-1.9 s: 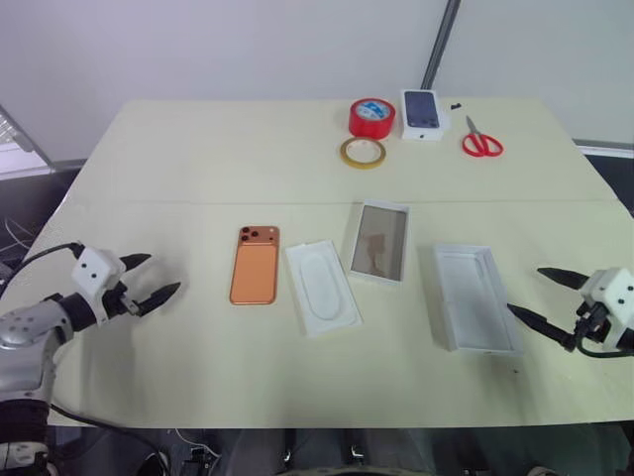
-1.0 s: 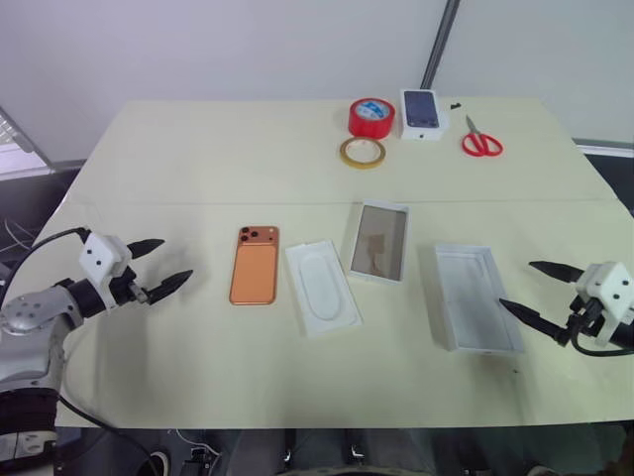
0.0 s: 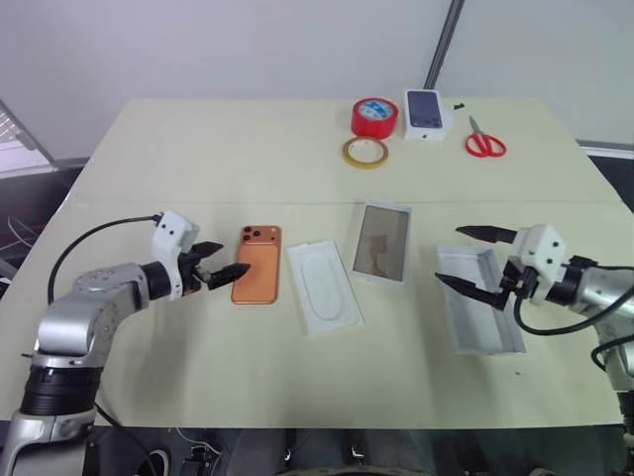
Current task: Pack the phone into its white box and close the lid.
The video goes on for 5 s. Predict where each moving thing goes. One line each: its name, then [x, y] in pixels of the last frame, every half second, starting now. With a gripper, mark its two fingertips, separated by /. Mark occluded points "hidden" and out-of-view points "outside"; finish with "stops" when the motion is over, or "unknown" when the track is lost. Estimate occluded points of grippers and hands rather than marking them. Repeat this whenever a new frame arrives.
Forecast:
white insert tray: [323, 288] [323, 288] [323, 288] [323, 288] [323, 283] [318, 262] [298, 242] [305, 236] [316, 239] [329, 248] [341, 264]
white box base with brown interior: [380, 243] [380, 243] [380, 243] [380, 243] [380, 243] [380, 243] [377, 244] [362, 251] [354, 267] [351, 274] [351, 274]
left gripper: [224, 246]/[251, 265] [287, 297]/[291, 297] [310, 297]/[315, 295] [316, 295]/[322, 292] [312, 291]/[315, 289] [299, 270]/[302, 268] [279, 250]/[282, 248] [284, 243]/[287, 241] [295, 249]/[298, 247] [310, 255]/[314, 253] [325, 261]/[330, 259]
right gripper: [455, 229]/[434, 274] [405, 247]/[397, 297] [409, 249]/[399, 297] [412, 249]/[400, 295] [409, 247]/[397, 294] [387, 247]/[376, 292] [358, 261]/[351, 293] [346, 285]/[344, 292] [342, 289]/[344, 320] [365, 278]/[365, 314] [394, 258]/[387, 292]

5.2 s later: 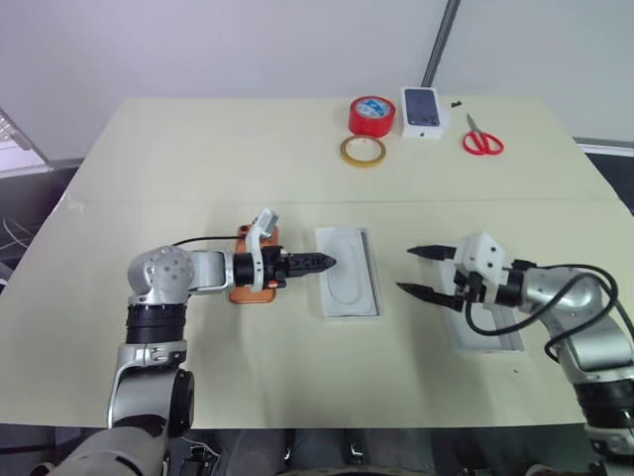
orange phone: [255, 265] [255, 265] [250, 264] [250, 264] [250, 264] [250, 264] [250, 263] [250, 259] [246, 261] [246, 253] [252, 248]
left gripper: [331, 264]/[337, 261] [254, 238]/[283, 269] [265, 233]/[288, 263] [265, 229]/[289, 260] [255, 243]/[271, 256] [237, 256]/[245, 253] [243, 257]/[254, 252] [263, 260]/[278, 254] [253, 265]/[260, 262] [249, 263]/[253, 261] [256, 258]/[259, 256]
right gripper: [406, 250]/[395, 283] [343, 261]/[342, 263] [355, 274]/[354, 276] [346, 267]/[345, 269] [326, 266]/[325, 268] [285, 240]/[284, 242] [272, 258]/[272, 261] [268, 258]/[268, 261] [268, 260]/[268, 263] [273, 248]/[272, 251] [309, 267]/[310, 293]

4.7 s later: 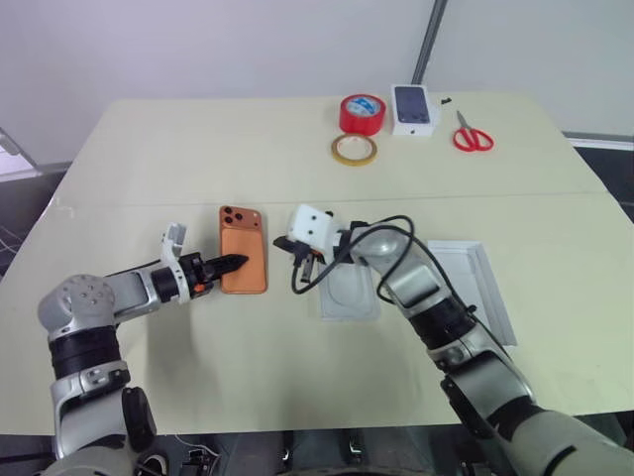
orange phone: [242, 250] [259, 246] [267, 243] [272, 219] [287, 217] [313, 232] [330, 239] [333, 241] [330, 243] [330, 244] [355, 261]
white insert tray: [349, 272] [349, 272] [349, 272] [337, 250] [330, 241] [329, 243] [329, 243] [329, 242] [330, 243] [331, 244] [355, 262]
white box base with brown interior: [349, 273] [349, 273] [349, 273] [337, 252] [330, 243] [330, 244] [330, 244] [330, 244] [330, 244] [331, 245] [355, 263]
left gripper: [246, 260]/[249, 258] [263, 257]/[266, 255] [271, 254]/[274, 252] [276, 230]/[279, 228] [292, 228]/[295, 226] [317, 242]/[320, 240] [330, 244]/[338, 238] [325, 241]/[335, 234] [291, 233]/[298, 228] [294, 242]/[297, 242] [326, 265]/[328, 267]
right gripper: [274, 240]/[272, 243] [333, 286]/[336, 326] [345, 304]/[347, 326] [334, 288]/[335, 297] [329, 269]/[326, 294] [370, 247]/[361, 281] [394, 237]/[382, 269] [388, 239]/[376, 271] [384, 236]/[375, 261] [366, 247]/[363, 253] [384, 270]/[383, 273]

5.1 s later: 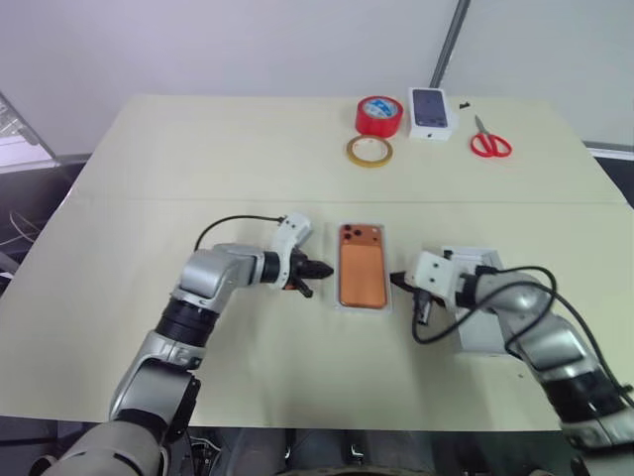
orange phone: [362, 266] [417, 292] [422, 293] [428, 294] [428, 294] [424, 292] [422, 291] [420, 290] stops
white insert tray: [362, 267] [418, 292] [423, 293] [429, 294] [429, 294] [425, 292] [423, 291] [421, 290] stops
white box base with brown interior: [362, 268] [418, 293] [423, 294] [429, 295] [429, 295] [425, 293] [423, 292] [421, 291] stops
white box lid with orange phone picture: [483, 300] [505, 304] [515, 303] [524, 301] [534, 299] [529, 296] [522, 293] [516, 291] [510, 288] [493, 280] [442, 277]
left gripper: [332, 270]/[334, 272] [386, 297]/[388, 299] [378, 285]/[380, 287] [370, 272]/[372, 274] [339, 247]/[344, 255] [297, 235]/[312, 272] [295, 240]/[304, 286] [297, 248]/[306, 295] [300, 255]/[308, 303] [302, 256]/[311, 304] [304, 246]/[317, 291]
right gripper: [390, 275]/[389, 278] [448, 296]/[447, 298] [457, 297]/[455, 300] [466, 299]/[464, 301] [484, 288]/[476, 295] [506, 259]/[472, 288] [500, 282]/[476, 310] [496, 287]/[478, 306] [492, 292]/[479, 301] [477, 289]/[469, 291] [432, 286]/[425, 286]

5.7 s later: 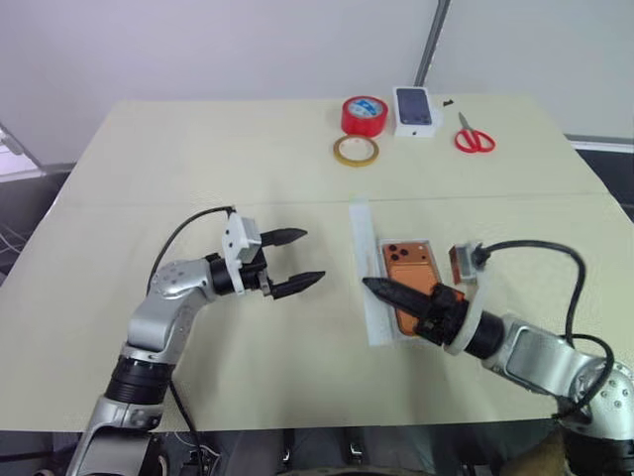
white box lid with orange phone picture: [371, 274] [374, 281] [385, 278] [405, 284] [422, 291] [422, 291] [424, 291] [424, 291] [426, 291] stops
left gripper: [308, 232]/[326, 273] [335, 252]/[346, 277] [367, 269]/[371, 275] [393, 270]/[395, 272] [409, 272]/[411, 274] [396, 278]/[397, 280] [387, 283]/[388, 285] [374, 286]/[376, 288] [387, 287]/[389, 289] [392, 286]/[394, 288] [395, 284]/[397, 286]
right gripper: [368, 283]/[362, 280] [371, 287]/[363, 279] [382, 279]/[371, 266] [440, 259]/[417, 257] [491, 248]/[460, 256] [467, 261]/[453, 264] [451, 269]/[447, 270] [450, 271]/[447, 272] [453, 272]/[450, 273] stops

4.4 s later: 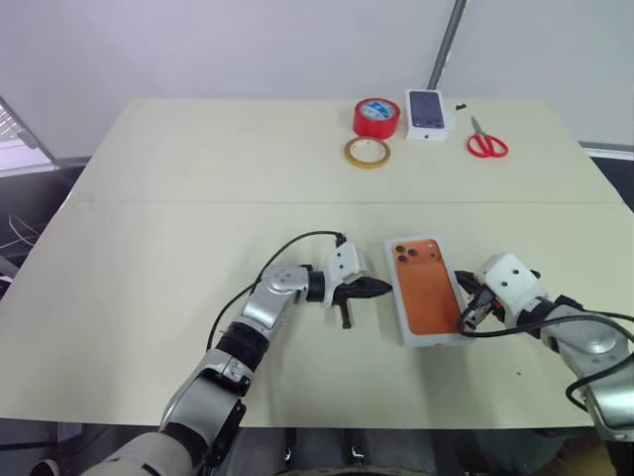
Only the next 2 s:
left gripper: [391, 287]/[393, 289] [394, 284]/[396, 286] [401, 274]/[402, 276] [423, 258]/[424, 260] [418, 274]/[420, 276]
right gripper: [456, 272]/[453, 273] [457, 273]/[454, 275] [452, 274]/[450, 275] [433, 282]/[430, 283] [427, 296]/[424, 297]

